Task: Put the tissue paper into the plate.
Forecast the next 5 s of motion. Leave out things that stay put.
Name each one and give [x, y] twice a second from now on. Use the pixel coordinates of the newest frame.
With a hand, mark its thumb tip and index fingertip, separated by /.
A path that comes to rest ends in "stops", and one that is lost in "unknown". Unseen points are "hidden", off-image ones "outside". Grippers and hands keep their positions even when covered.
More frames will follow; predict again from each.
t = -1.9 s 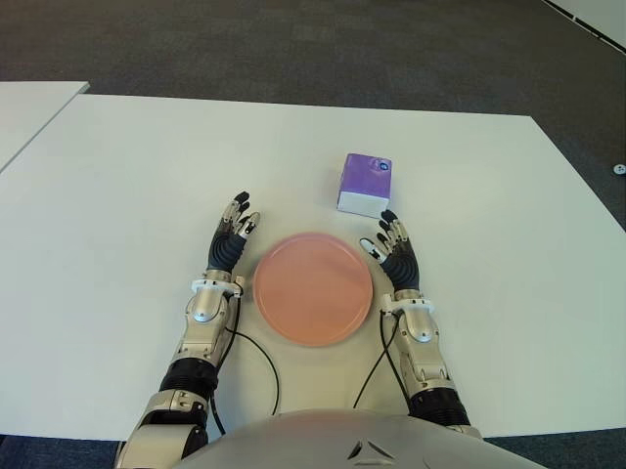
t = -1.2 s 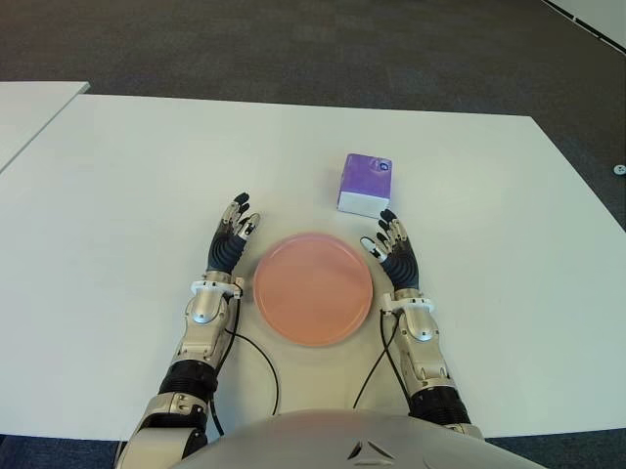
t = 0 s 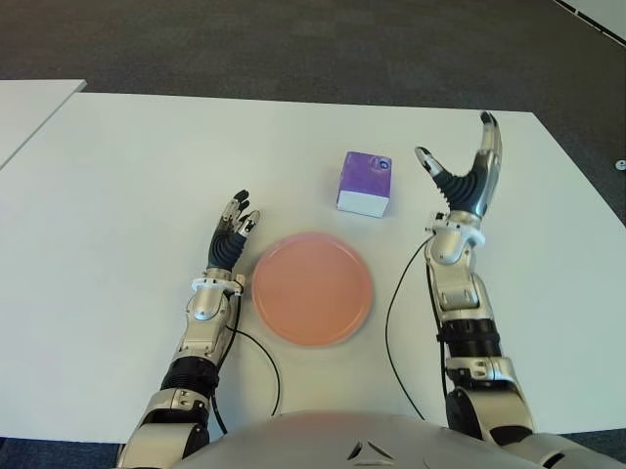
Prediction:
right robot hand: [418, 149]/[484, 113] [368, 157]/[410, 103] [318, 165]/[336, 92] [327, 209]/[314, 150] [338, 213]/[327, 158] [349, 203]/[343, 149] [355, 190]/[358, 133] [354, 191]/[359, 135] [341, 203]/[346, 151] [340, 214]/[341, 163] [341, 218]/[341, 169]

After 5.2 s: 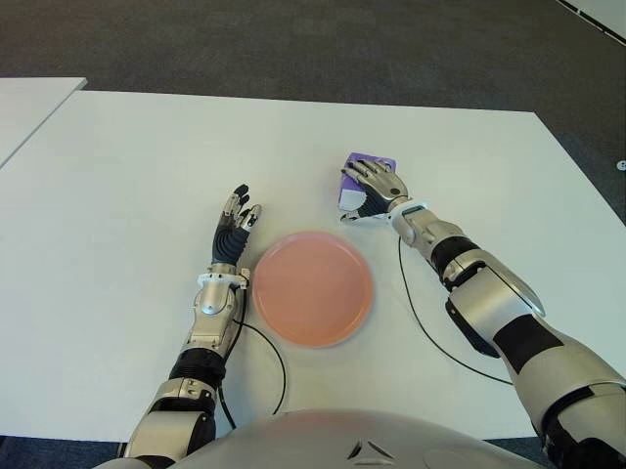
purple tissue pack: [368, 185] [377, 184] [386, 187] [393, 191] [404, 200] [416, 211] [427, 222] [432, 228] stops
right robot hand: [341, 219]/[342, 170] [348, 212]/[353, 165] [354, 204]/[369, 163] [360, 208]/[376, 167] [373, 223]/[388, 179] [387, 241]/[401, 193] [401, 257]/[411, 205] [406, 265]/[415, 211] [407, 266]/[416, 212] [410, 257]/[420, 199] [423, 220]/[435, 145]

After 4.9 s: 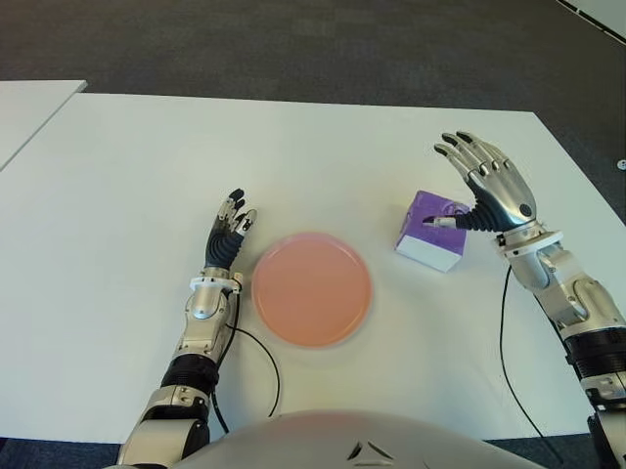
purple tissue pack: [432, 230] [432, 230] [432, 230] [432, 230] [432, 230] [432, 230] [432, 230] [432, 230] [436, 230] [442, 228] [446, 226]
right robot hand: [424, 221]/[435, 147] [420, 215]/[433, 141] [418, 223]/[426, 153] [417, 231]/[419, 165] [414, 238]/[415, 181] [412, 245]/[411, 195] [411, 251]/[409, 202] [412, 253]/[411, 203] [416, 252]/[417, 203] [425, 245]/[430, 198] [428, 243]/[435, 197]

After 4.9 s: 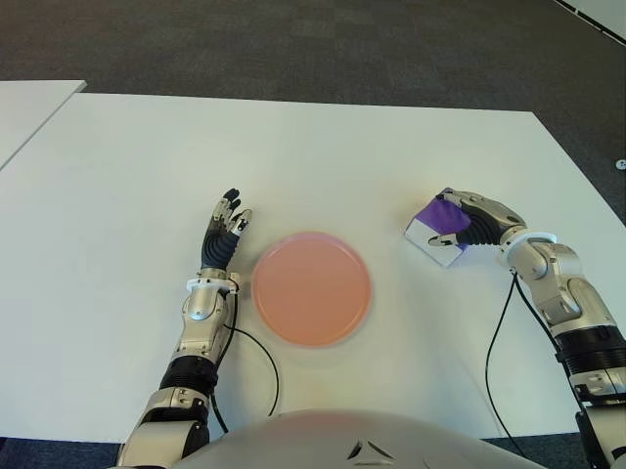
purple tissue pack: [446, 227] [445, 226] [445, 226] [445, 226] [445, 226] [440, 217] [435, 216] [434, 216] stops
right robot hand: [428, 242]/[436, 196] [424, 244]/[430, 197] [424, 244]/[430, 197] [424, 244]/[430, 197] [424, 243]/[429, 197] [411, 239]/[424, 192] [404, 238]/[419, 191] [402, 237]/[418, 191] [402, 236]/[418, 192] [400, 235]/[416, 195] [398, 234]/[413, 197]

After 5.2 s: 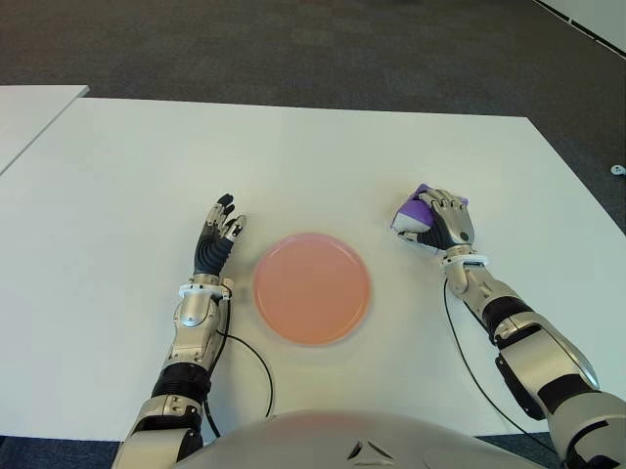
purple tissue pack: [429, 218] [427, 218] [422, 219] [401, 212] [385, 199] [385, 199] [385, 199] [385, 199] [385, 199] [388, 198] [398, 194]
right robot hand: [398, 234]/[413, 197] [396, 234]/[411, 197] [389, 236]/[406, 199] [372, 223]/[393, 190] [370, 145]/[420, 143] [366, 137]/[426, 140] [351, 144]/[412, 142] [336, 173]/[380, 158] [353, 180]/[379, 159] [376, 196]/[394, 163] [397, 179]/[419, 148]

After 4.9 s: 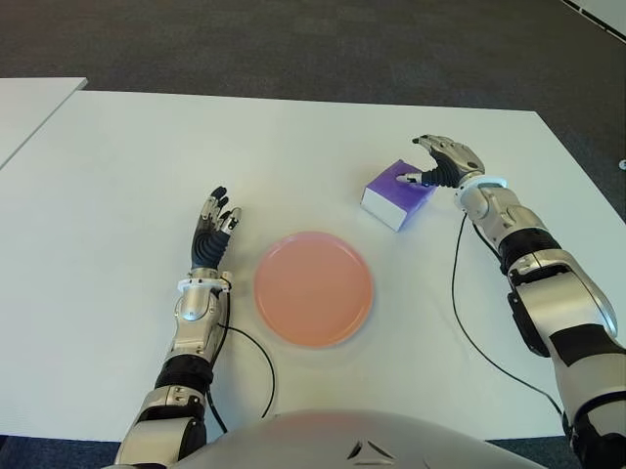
right robot hand: [397, 178]/[420, 147] [399, 184]/[419, 153] [402, 187]/[421, 157] [402, 191]/[420, 159] [401, 191]/[419, 159] [398, 195]/[414, 161] [391, 202]/[405, 166] [387, 204]/[400, 168] [385, 203]/[399, 168] stops

